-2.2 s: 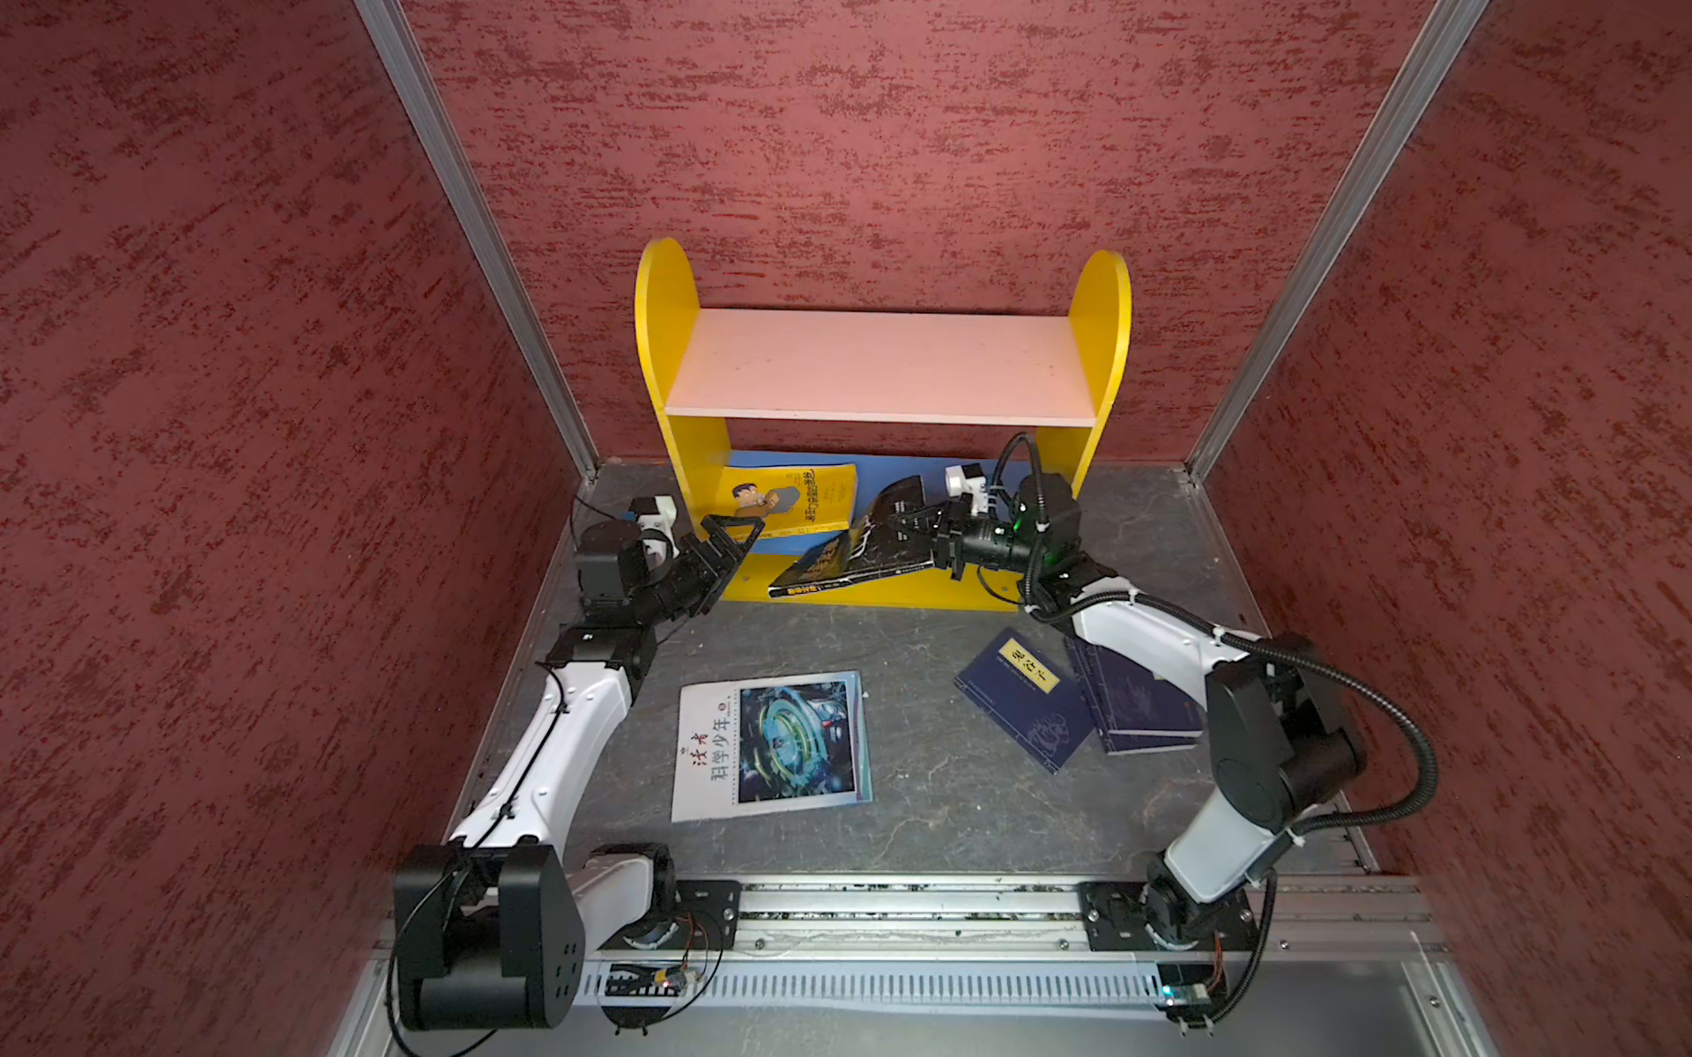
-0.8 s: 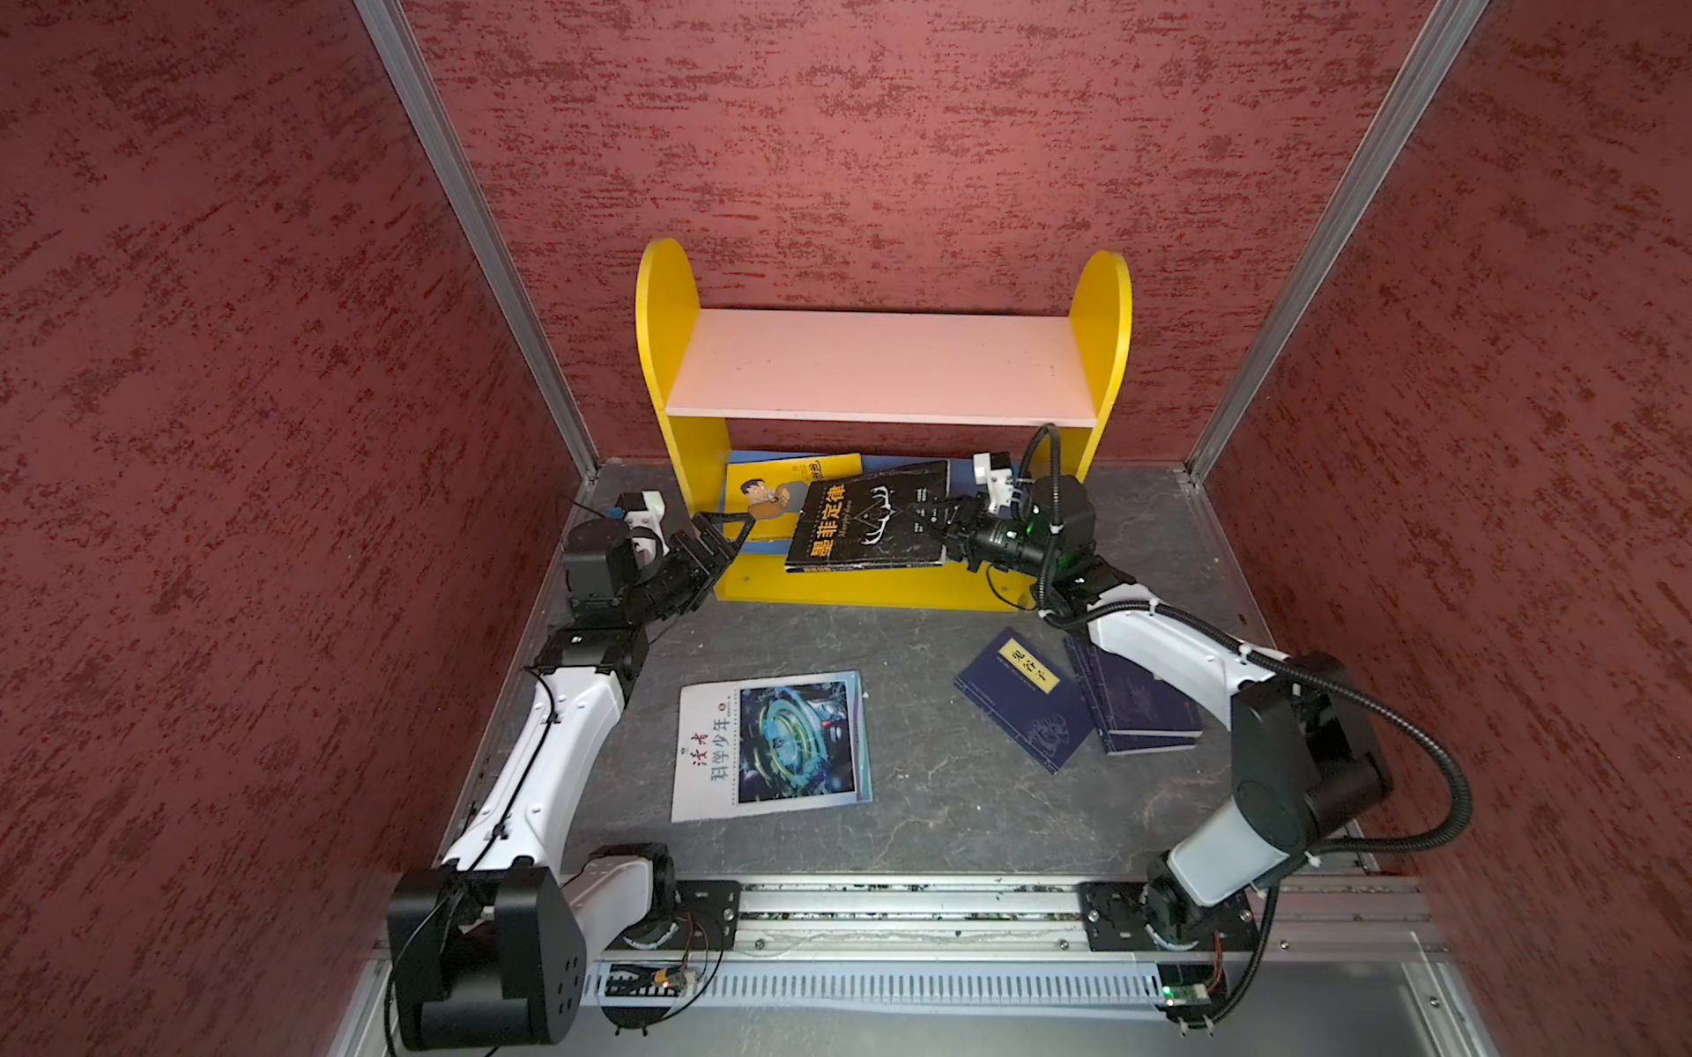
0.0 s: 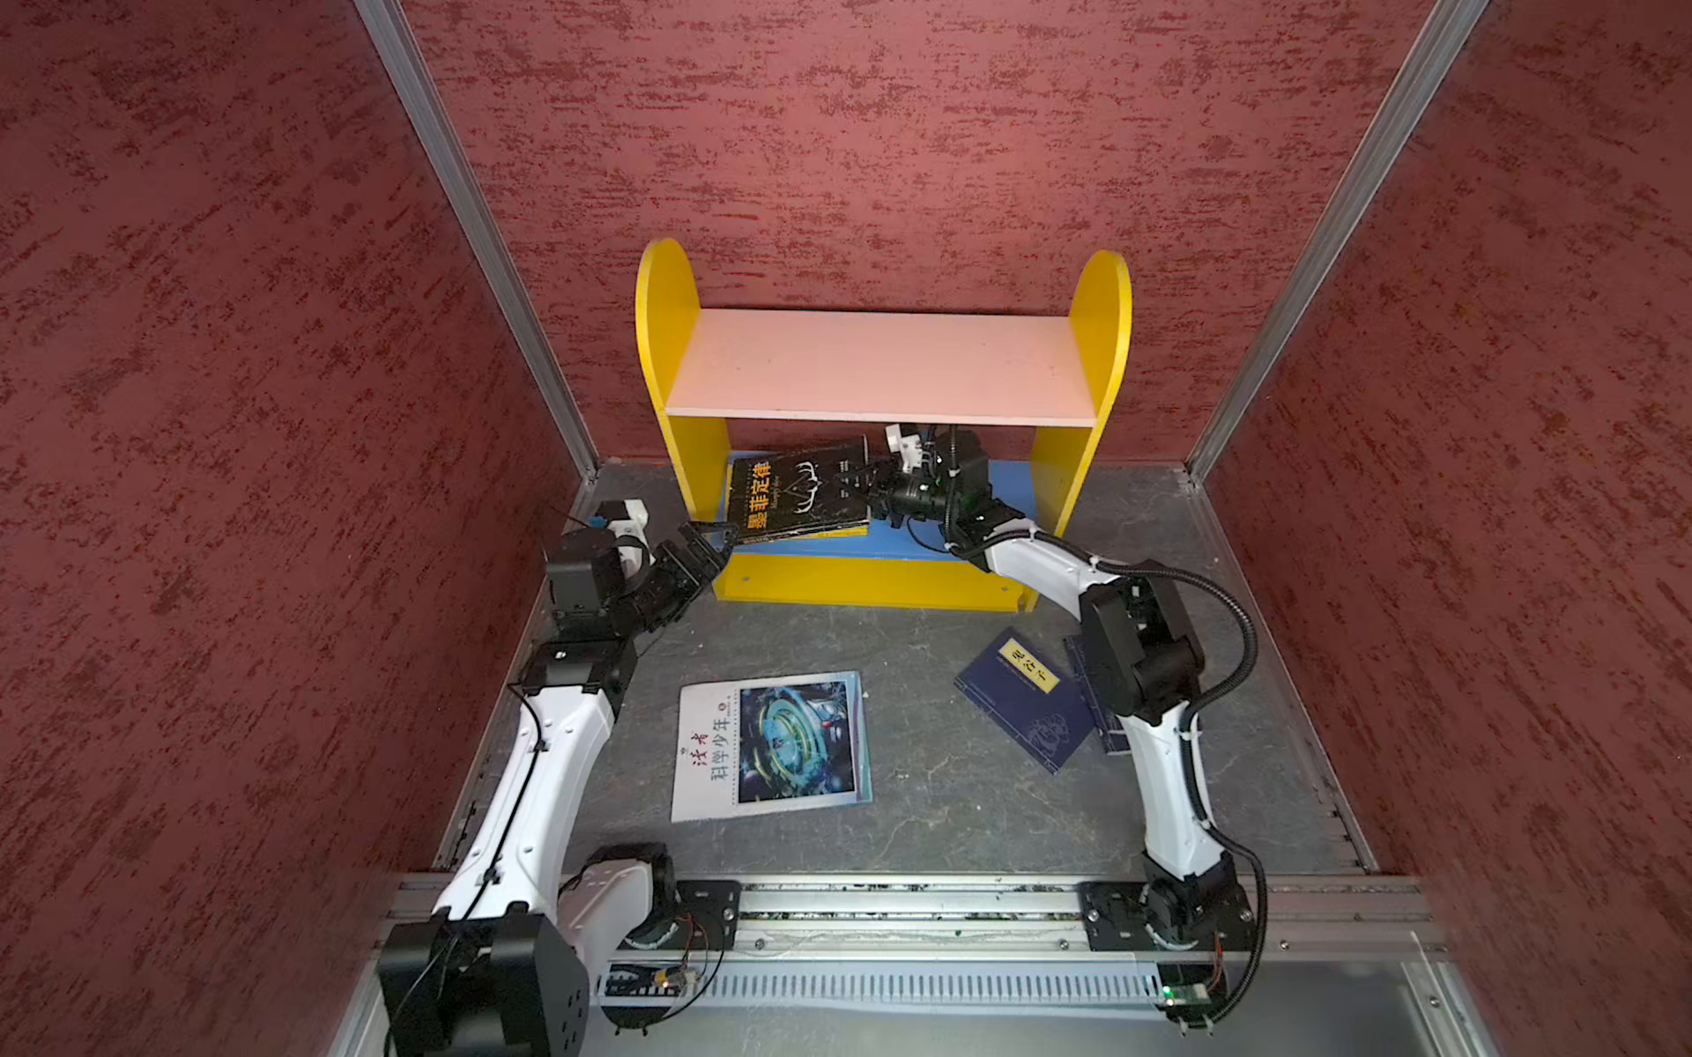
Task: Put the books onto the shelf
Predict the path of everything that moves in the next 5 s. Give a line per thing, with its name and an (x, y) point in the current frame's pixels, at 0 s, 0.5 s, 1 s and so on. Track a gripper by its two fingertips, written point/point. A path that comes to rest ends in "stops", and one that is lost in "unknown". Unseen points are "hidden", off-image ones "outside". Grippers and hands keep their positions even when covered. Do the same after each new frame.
robot's right gripper: (835, 477)/(837, 482) (830, 467)/(832, 472) (830, 470)/(836, 481) (838, 461)/(853, 482) (848, 468)/(875, 487) (856, 481)/(872, 488) (850, 483)/(865, 490) (841, 479)/(863, 487) (844, 480)/(873, 488) (827, 499)/(854, 505) (824, 500)/(851, 508)

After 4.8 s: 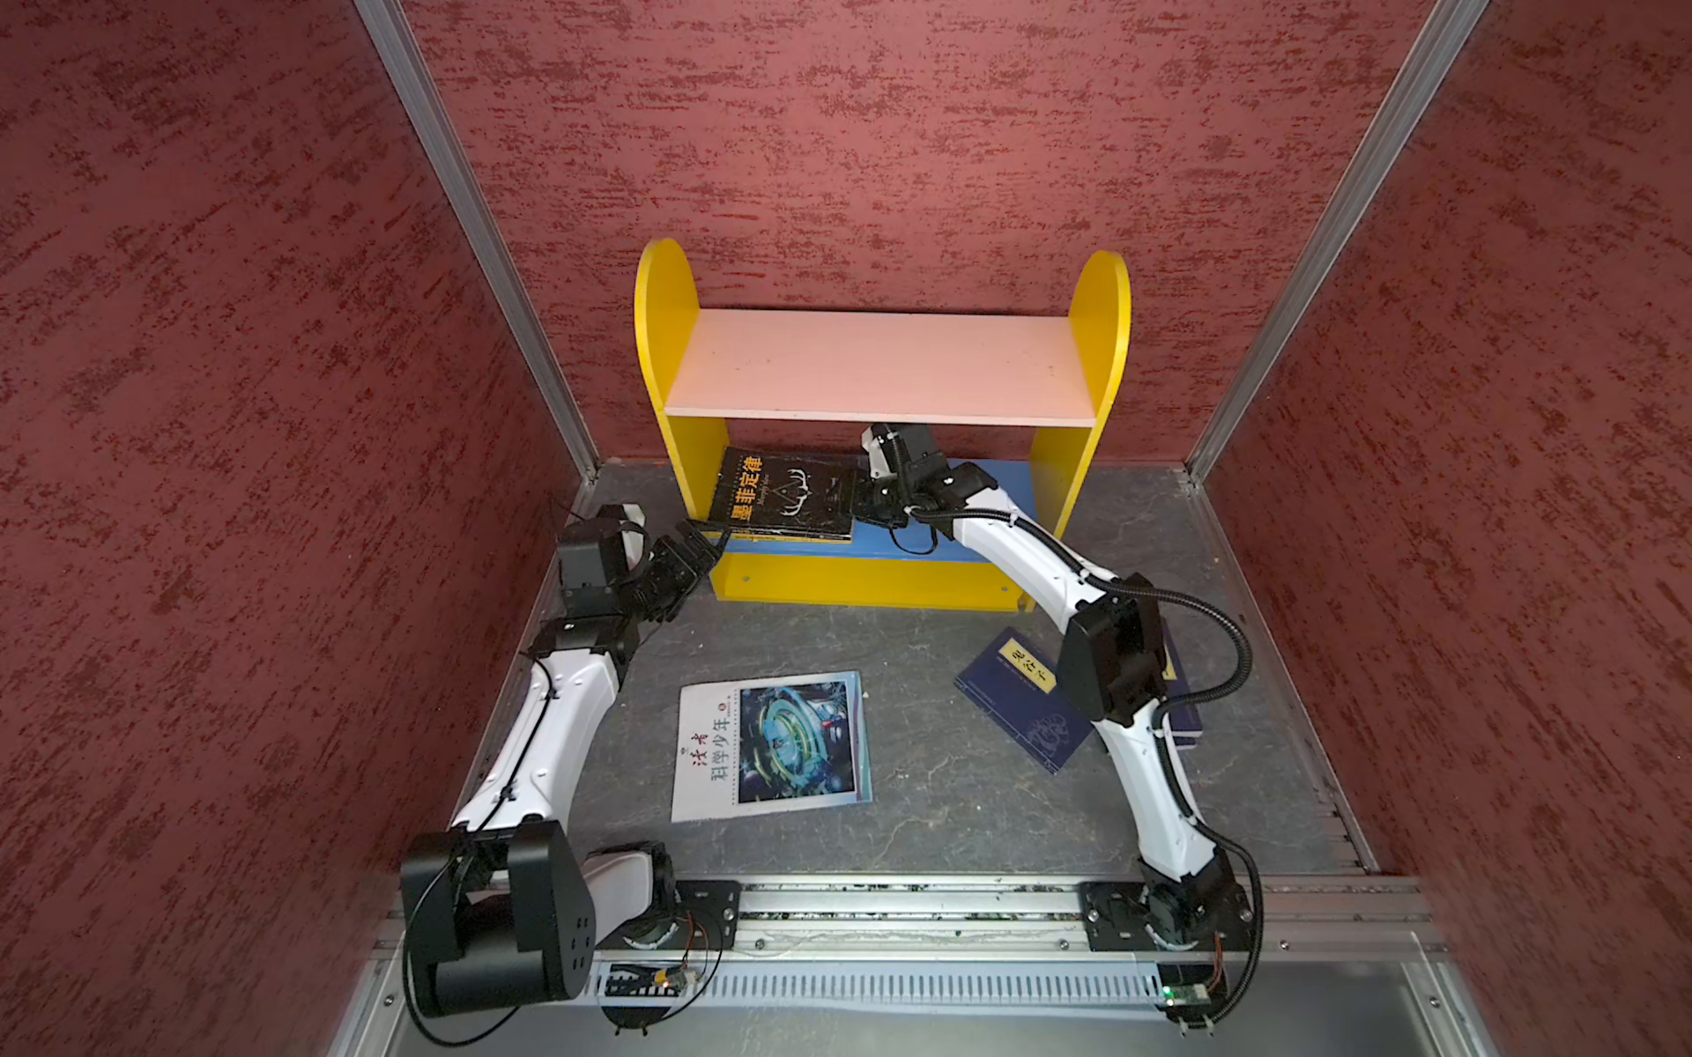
robot's left gripper: (695, 572)/(727, 529) (689, 572)/(721, 529) (689, 576)/(720, 532) (689, 579)/(720, 535) (689, 579)/(720, 535) (689, 579)/(720, 535) (687, 583)/(719, 538) (687, 587)/(720, 543) (687, 587)/(720, 543) (687, 607)/(720, 562) (688, 632)/(723, 584)
robot's right gripper: (824, 501)/(852, 508) (821, 499)/(853, 509) (833, 514)/(862, 520) (837, 513)/(857, 516) (838, 512)/(852, 514) (823, 510)/(855, 514) (826, 514)/(864, 525) (816, 511)/(852, 526) (815, 511)/(851, 527) (850, 557)/(889, 572) (940, 591)/(987, 613)

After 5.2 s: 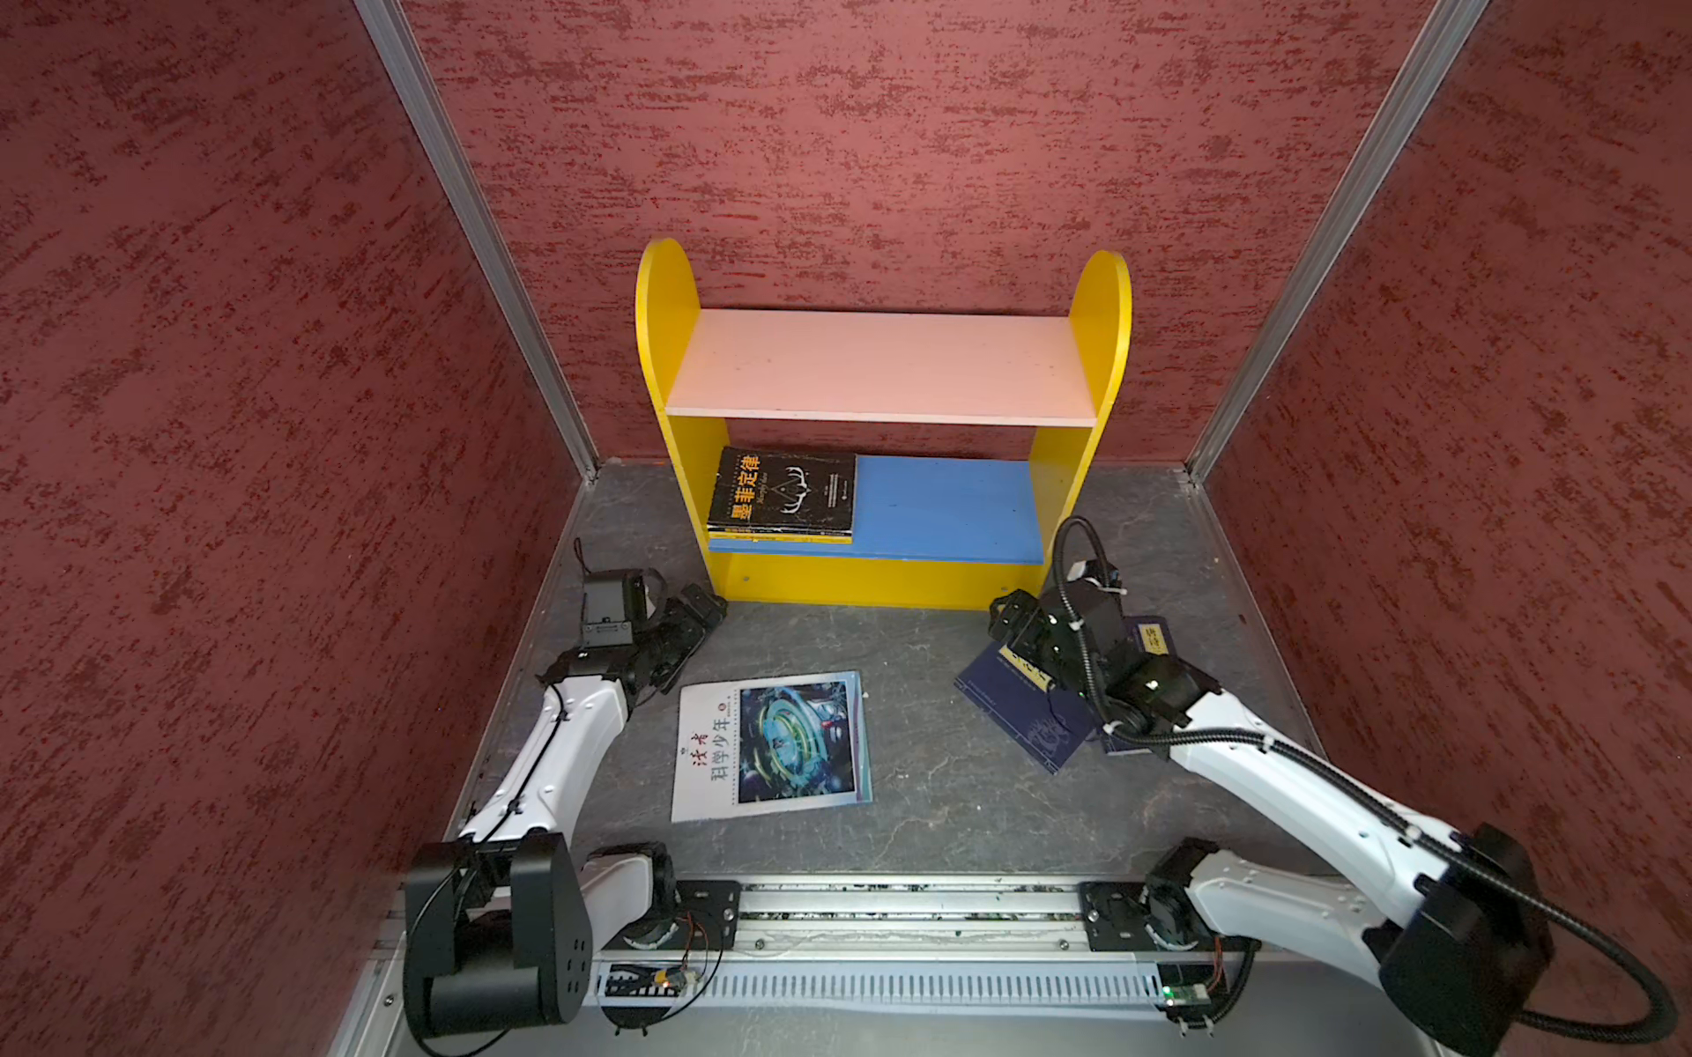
navy book with yellow label: (1028, 698) (1028, 698) (1028, 698) (1028, 698) (991, 673) (950, 669) (934, 671) (926, 674) (917, 676) (915, 665) (902, 654)
robot's left gripper: (688, 653)/(725, 604) (667, 740)/(711, 684) (784, 653)/(840, 634) (881, 637)/(935, 643) (897, 634)/(950, 640) (864, 634)/(920, 631) (834, 656)/(879, 619) (852, 678)/(888, 629) (862, 688)/(899, 639) (872, 680)/(913, 640) (872, 670)/(900, 640)
robot's right gripper: (994, 607)/(1043, 639) (998, 650)/(1048, 684) (1041, 682)/(1084, 731) (1058, 698)/(1093, 751) (1005, 671)/(1039, 698) (965, 650)/(1004, 670) (957, 637)/(1000, 649) (952, 656)/(981, 662) (933, 677)/(959, 680) (925, 673)/(949, 676) (913, 673)/(935, 676)

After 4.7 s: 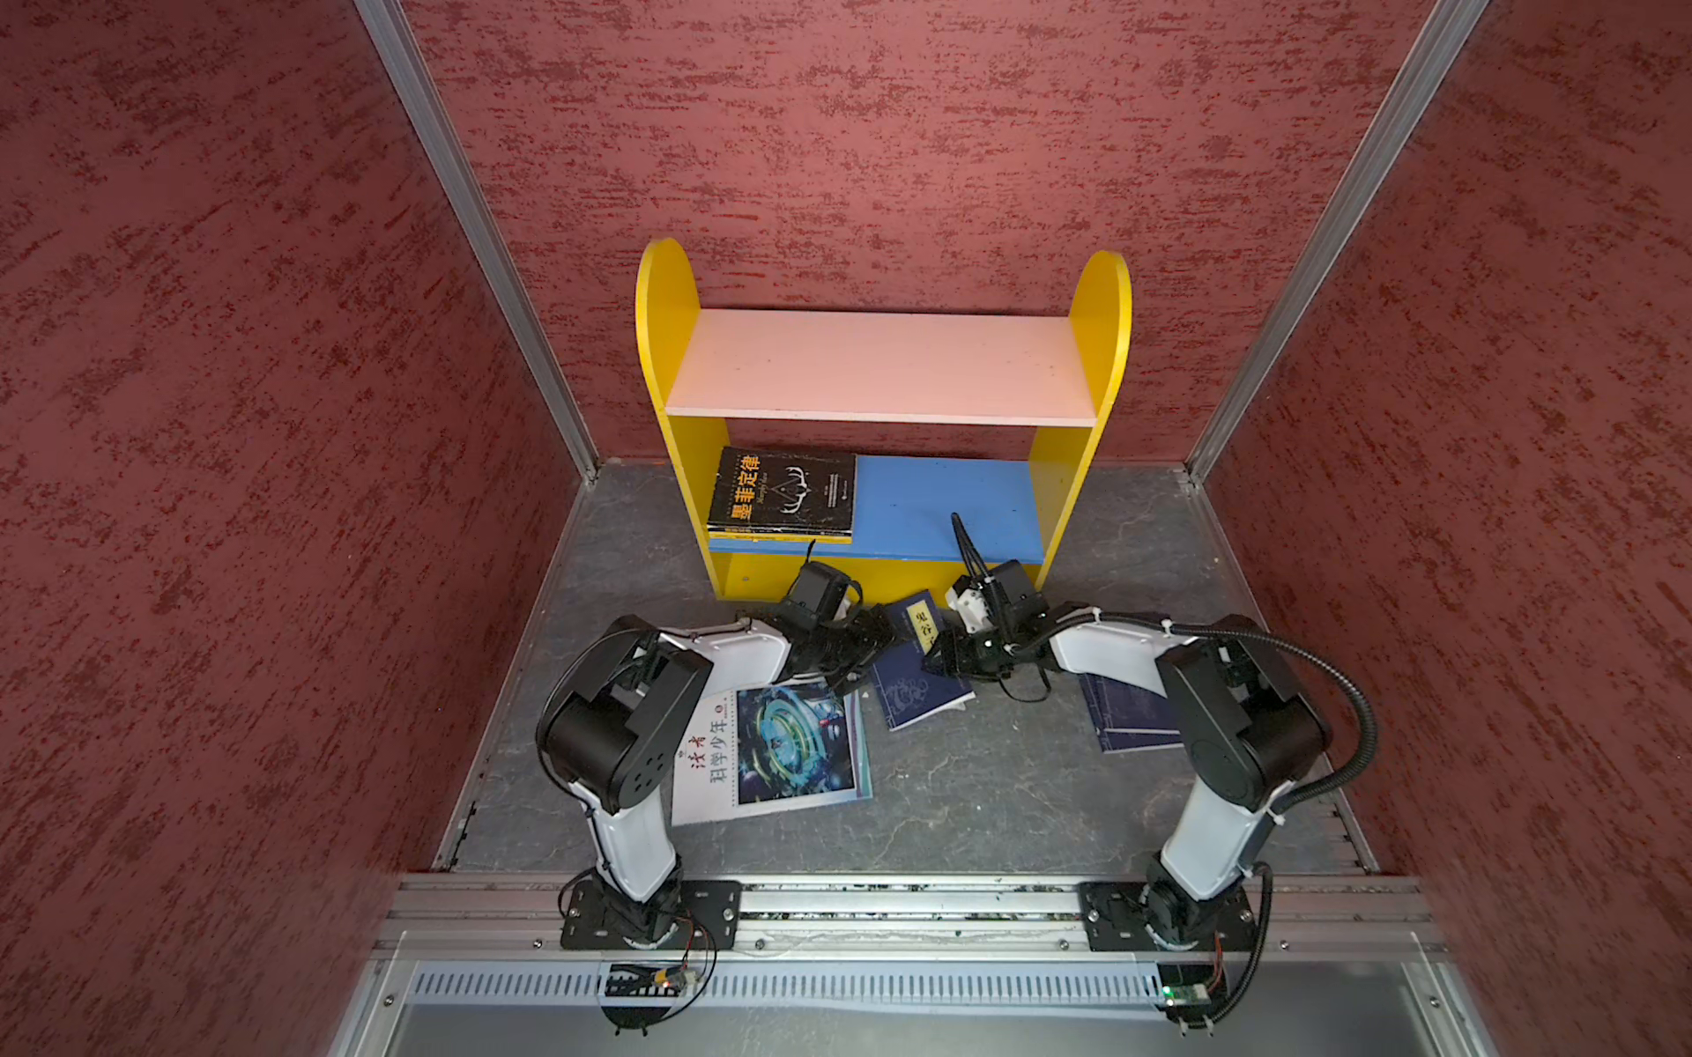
navy book with yellow label: (915, 661) (894, 650) (891, 650) (897, 621) (903, 592) (875, 514) (835, 480) (817, 468) (812, 459) (816, 445) (823, 451)
robot's left gripper: (875, 676)/(912, 639) (878, 646)/(901, 620) (873, 646)/(887, 632) (876, 644)/(881, 641) (892, 600)/(896, 598) (850, 519)/(852, 515) (812, 482)/(814, 478) (793, 476)/(794, 472) (795, 466)/(797, 462) (796, 448)/(797, 444) (810, 454)/(811, 449)
robot's right gripper: (920, 672)/(943, 675) (905, 676)/(927, 679) (902, 673)/(923, 679) (907, 674)/(932, 684) (929, 581)/(954, 599) (935, 520)/(952, 545) (881, 509)/(893, 534) (886, 501)/(902, 530) (886, 485)/(902, 517) (851, 460)/(863, 490) (839, 464)/(842, 476)

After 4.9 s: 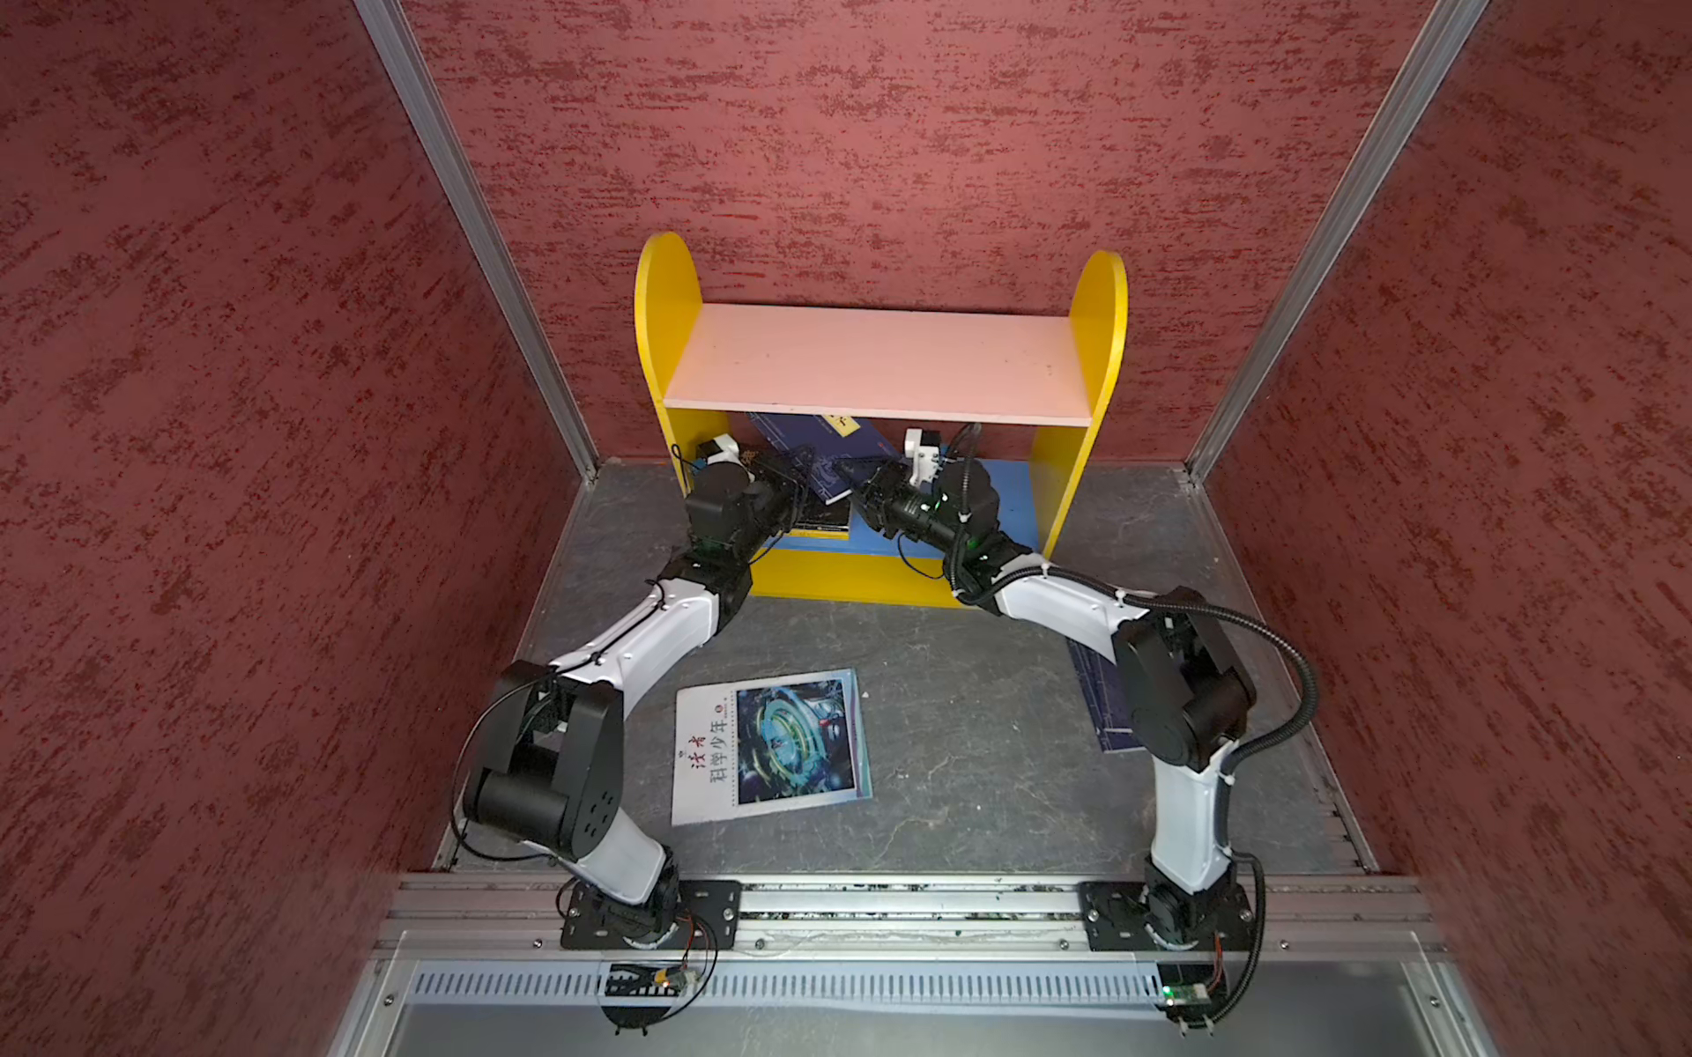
navy book with yellow label: (822, 449) (828, 457) (843, 470) (835, 481) (829, 484) (808, 471) (792, 460) (795, 475) (783, 472) stops
robot's left gripper: (809, 452)/(810, 448) (794, 477)/(800, 448) (737, 506)/(752, 464) (764, 516)/(777, 484) (773, 489)/(775, 483) (754, 477)/(755, 474) (745, 472)/(746, 469) (697, 501)/(716, 460) (630, 532)/(661, 487) (653, 542)/(685, 502) (682, 549)/(718, 512)
robot's right gripper: (838, 463)/(843, 479) (845, 474)/(846, 477) (868, 488)/(869, 491) (863, 502)/(863, 505) (865, 490)/(863, 499) (857, 487)/(854, 505) (843, 488)/(843, 491) (844, 495)/(845, 498) (826, 486)/(827, 488) (812, 492)/(813, 494) (812, 492)/(814, 494)

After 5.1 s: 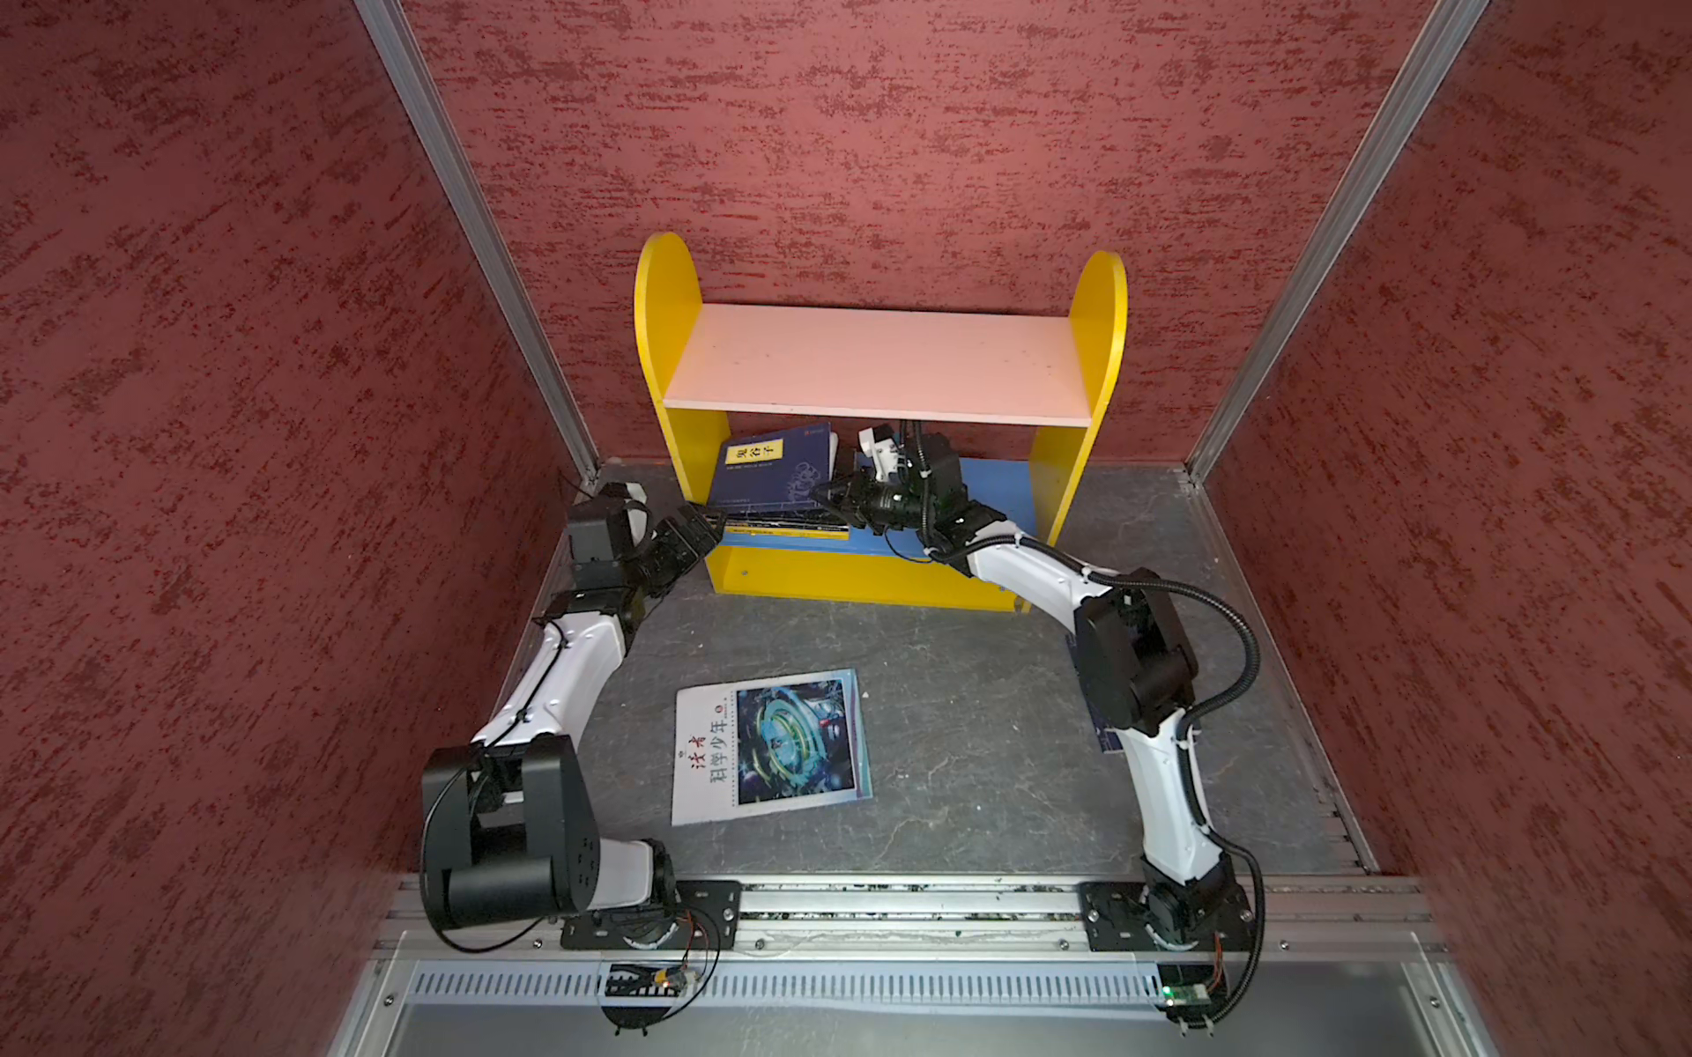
robot's left gripper: (686, 550)/(723, 513) (687, 555)/(726, 514) (690, 537)/(724, 493) (692, 557)/(725, 509) (692, 558)/(725, 509) (692, 558)/(725, 509) (700, 555)/(731, 508) (706, 505)/(734, 464) (725, 546)/(764, 511) (800, 597)/(854, 584) (825, 599)/(882, 595)
robot's right gripper: (811, 493)/(813, 495) (812, 498)/(814, 499) (812, 501)/(814, 503) (810, 509)/(818, 513) (812, 498)/(829, 506) (827, 497)/(838, 502) (836, 483)/(860, 492) (848, 504)/(878, 512) (905, 550)/(940, 562) (1085, 592)/(1132, 636) (1139, 628)/(1188, 673)

